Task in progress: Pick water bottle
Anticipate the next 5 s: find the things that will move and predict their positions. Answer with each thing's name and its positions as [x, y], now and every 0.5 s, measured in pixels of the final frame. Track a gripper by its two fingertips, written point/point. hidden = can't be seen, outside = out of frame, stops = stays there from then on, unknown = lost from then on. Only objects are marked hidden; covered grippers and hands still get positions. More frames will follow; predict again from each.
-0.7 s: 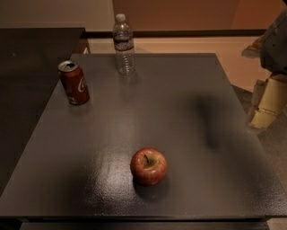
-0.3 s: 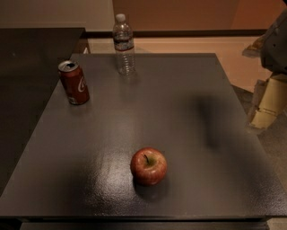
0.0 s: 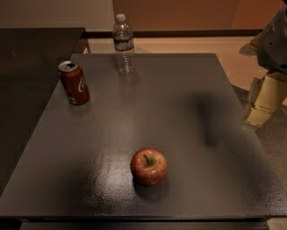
clear plastic water bottle: [124, 46] [124, 46] [124, 46] [124, 46] [124, 46] [124, 46] [124, 46] [124, 46] [124, 46] [125, 45] [127, 40]
robot gripper: [248, 127]/[241, 51] [226, 110]/[226, 41] [201, 95]/[209, 35] [175, 81]/[191, 31] [149, 67]/[172, 27] [136, 60]/[158, 27] [123, 52]/[144, 28] [116, 49]/[135, 28] [112, 47]/[130, 29] [113, 45]/[125, 34] [117, 38]/[123, 31]

